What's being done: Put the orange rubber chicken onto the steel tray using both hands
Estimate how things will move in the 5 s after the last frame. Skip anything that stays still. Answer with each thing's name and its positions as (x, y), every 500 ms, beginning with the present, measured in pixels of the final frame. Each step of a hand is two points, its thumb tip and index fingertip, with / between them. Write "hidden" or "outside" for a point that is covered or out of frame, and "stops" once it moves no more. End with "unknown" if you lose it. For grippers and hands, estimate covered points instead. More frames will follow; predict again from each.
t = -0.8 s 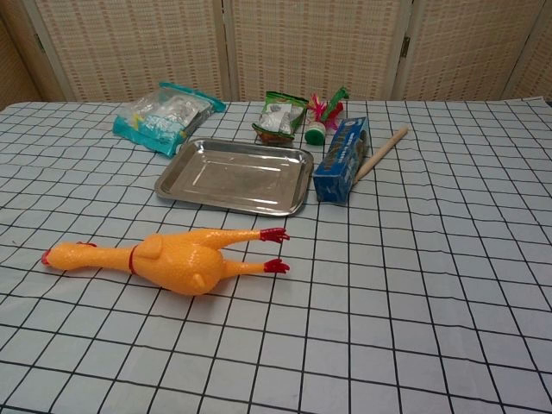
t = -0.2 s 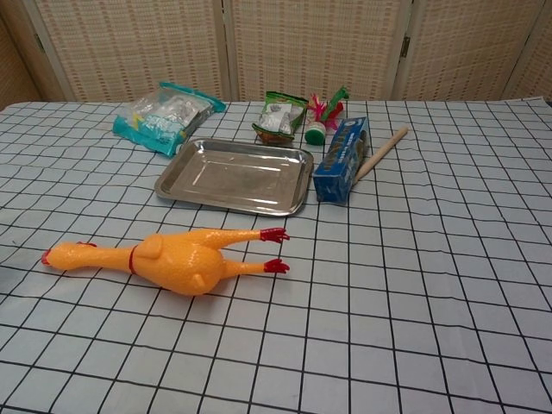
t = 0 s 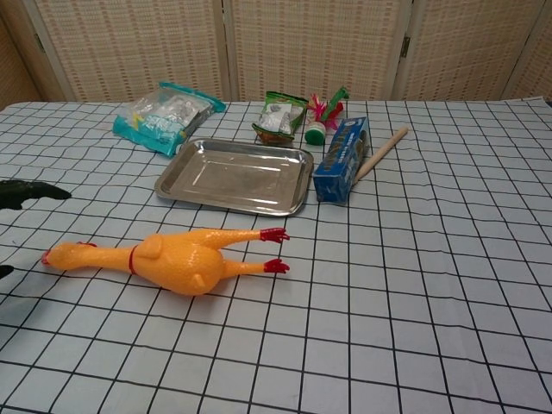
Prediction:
orange rubber chicken: (167, 260) (167, 260) (166, 268) (171, 210) (199, 208) (203, 200) (208, 190) (206, 182) (202, 187) (205, 189) (206, 182)
left robot hand: (12, 268)/(70, 196) (95, 297)/(152, 232) (129, 279)/(160, 248) (132, 231)/(159, 195) (158, 226)/(186, 189) (165, 215)/(193, 179) (170, 206)/(196, 171) (169, 200)/(194, 165) (163, 200)/(190, 166) (166, 201)/(193, 167) (169, 197)/(194, 163)
right robot hand: outside outside outside outside (474, 180)/(400, 62) (316, 210)/(260, 126) (274, 222)/(238, 149) (252, 213)/(231, 153) (247, 206)/(232, 156) (249, 217)/(223, 155) (248, 210)/(227, 150)

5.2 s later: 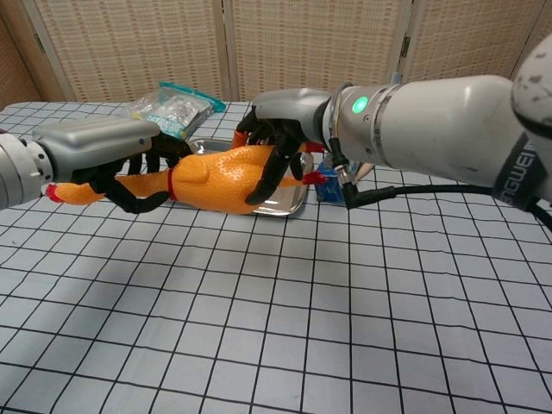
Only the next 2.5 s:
orange rubber chicken: (204, 179) (206, 186) (193, 166) (208, 148) (222, 173) (224, 180)
left robot hand: (168, 195)/(192, 160) (166, 194)/(193, 162) (160, 176)/(182, 144) (178, 157)/(196, 128) (205, 165)/(229, 120) (150, 141)/(181, 78)
right robot hand: (247, 201)/(233, 149) (248, 204)/(235, 159) (315, 166)/(277, 87) (418, 119)/(377, 32) (461, 110)/(424, 26) outside

